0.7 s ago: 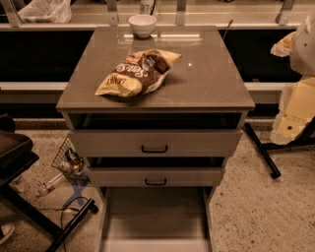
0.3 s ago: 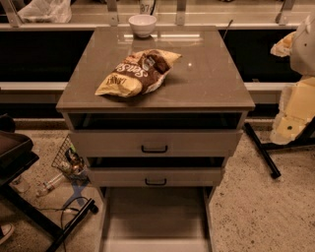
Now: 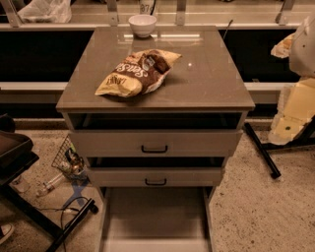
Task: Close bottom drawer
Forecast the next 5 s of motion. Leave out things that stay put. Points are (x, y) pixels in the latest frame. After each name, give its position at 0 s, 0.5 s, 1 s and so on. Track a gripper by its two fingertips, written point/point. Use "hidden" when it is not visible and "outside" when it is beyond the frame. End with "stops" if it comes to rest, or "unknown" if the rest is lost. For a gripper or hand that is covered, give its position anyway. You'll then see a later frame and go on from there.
robot gripper: (272, 53)/(275, 141) (275, 92)/(269, 174) (272, 120)/(264, 198) (267, 143)/(259, 219) (262, 165)/(253, 240) (252, 186)/(243, 249) (234, 222)/(231, 250) (227, 234)/(227, 250) (221, 245)/(222, 250) (217, 250)/(219, 250) outside

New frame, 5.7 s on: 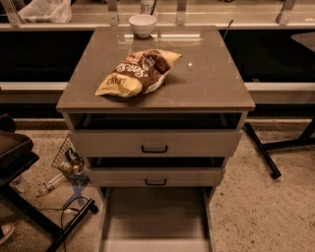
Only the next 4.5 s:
grey drawer with black handle: (156, 227) (156, 227) (156, 222) (156, 214) (156, 207) (155, 204) (155, 201) (156, 192) (156, 187) (156, 185)
robot gripper: outside outside outside outside (168, 239)/(169, 243) (168, 234)/(168, 238) (169, 228)/(170, 231) (172, 218)/(173, 221) (177, 202)/(178, 205) (176, 200)/(177, 203)

